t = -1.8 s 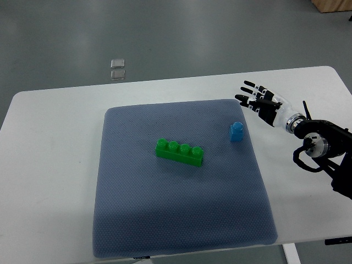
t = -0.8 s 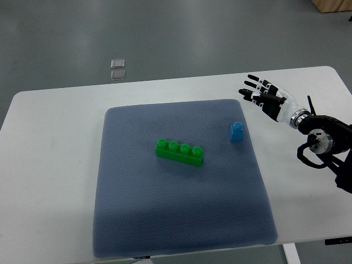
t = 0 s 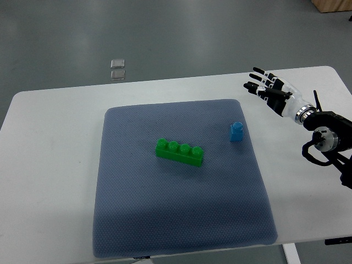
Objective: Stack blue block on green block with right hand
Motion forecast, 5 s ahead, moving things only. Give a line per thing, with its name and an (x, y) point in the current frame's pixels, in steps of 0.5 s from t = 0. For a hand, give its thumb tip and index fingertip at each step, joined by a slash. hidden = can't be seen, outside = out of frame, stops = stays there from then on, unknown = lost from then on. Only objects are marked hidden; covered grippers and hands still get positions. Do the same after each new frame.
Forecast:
five-fingered robot hand: (257, 91)/(254, 68) (267, 94)/(259, 67) (254, 115)/(242, 86) (243, 134)/(228, 105) (242, 138)/(227, 117) (242, 138)/(229, 121) (243, 137)/(230, 122) (242, 137)/(231, 124) (241, 136)/(229, 124) (239, 135)/(228, 125) (237, 134)/(226, 126)

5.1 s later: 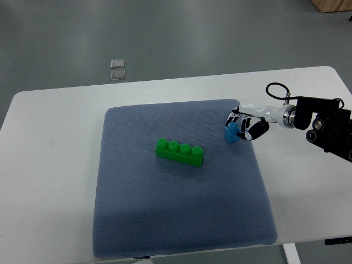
small blue block: (232, 133) (222, 120) (200, 120) (182, 139) (181, 144) (184, 145) (184, 148) (184, 149) (183, 147) stops
five-fingered robot hand: (237, 134)/(226, 126) (227, 121)/(215, 113) (208, 121)/(194, 113) (191, 138)/(175, 133) (189, 143)/(173, 139) (191, 144)/(176, 140) (191, 147)/(176, 144) (191, 148)/(176, 146) (190, 146)/(175, 143) (197, 148)/(166, 131) (206, 129)/(181, 96)

